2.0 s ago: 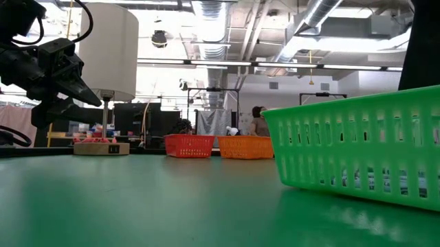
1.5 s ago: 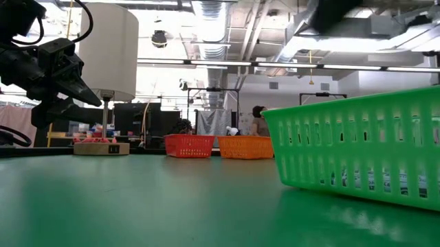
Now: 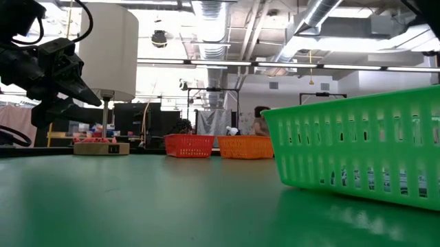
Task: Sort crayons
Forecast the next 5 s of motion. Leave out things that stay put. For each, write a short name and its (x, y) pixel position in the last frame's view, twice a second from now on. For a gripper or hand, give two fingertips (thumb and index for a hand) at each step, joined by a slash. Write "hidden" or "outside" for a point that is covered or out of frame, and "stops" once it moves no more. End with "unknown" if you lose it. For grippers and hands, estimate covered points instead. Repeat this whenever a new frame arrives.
robot's left gripper: (96, 121)/(101, 106) (96, 121)/(102, 106) (100, 118)/(106, 106) (100, 115)/(109, 103) (116, 41)/(106, 15) (104, 5)/outside (51, 70)/(20, 44) outside outside outside outside

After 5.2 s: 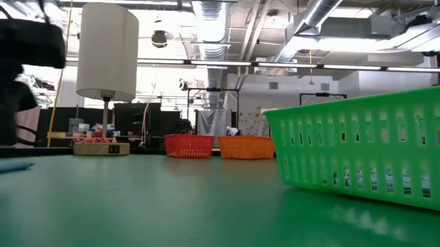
teal marker: (10, 168) (56, 170) (102, 171) (137, 170) (156, 171) (149, 171) (147, 171) (147, 171) (147, 171) (148, 162) (149, 151)
robot's left gripper: (9, 147)/(8, 147) (37, 80)/(37, 80) outside (30, 118)/(30, 118) (52, 80)/(48, 76) (61, 45)/(24, 1) outside (61, 5)/outside (61, 8)/outside (64, 11)/outside (64, 11)/outside
robot's right gripper: outside (200, 5)/(212, 10) outside outside outside (187, 9)/(214, 24) (186, 34)/(209, 43) (153, 120)/(180, 122) (126, 151)/(157, 152) (139, 186)/(167, 184) (154, 179)/(156, 179)

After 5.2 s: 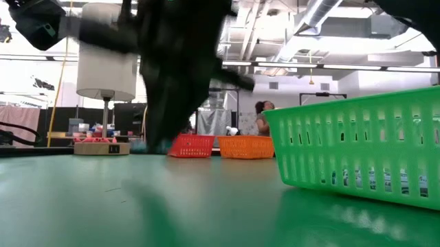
teal marker: (150, 147) (228, 52) (294, 41) (380, 92) (392, 165) (392, 176) stops
robot's left gripper: (64, 11)/outside (64, 11)/outside (68, 12)/outside (68, 12)/outside (79, 17)/outside (70, 30)/outside outside outside outside outside outside
robot's right gripper: (160, 153)/(160, 153) (254, 52)/(255, 52) (304, 28)/(305, 28) (438, 64)/(438, 64) outside (373, 79)/(380, 79) outside outside outside outside outside

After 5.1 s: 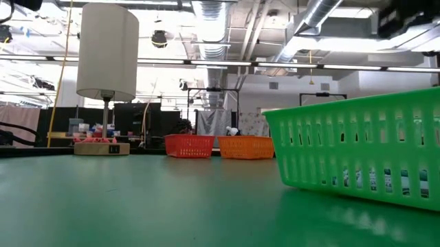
robot's left gripper: outside outside (22, 15)/outside (33, 27)/outside (29, 29)/outside (25, 27)/outside stops
robot's right gripper: outside (382, 10)/(371, 19) (381, 26)/(370, 34) (380, 44)/(369, 50) stops

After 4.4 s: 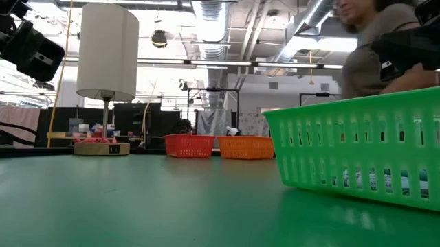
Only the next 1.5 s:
human hand on the left: outside outside (223, 141)/(216, 145) (210, 131)/(201, 134)

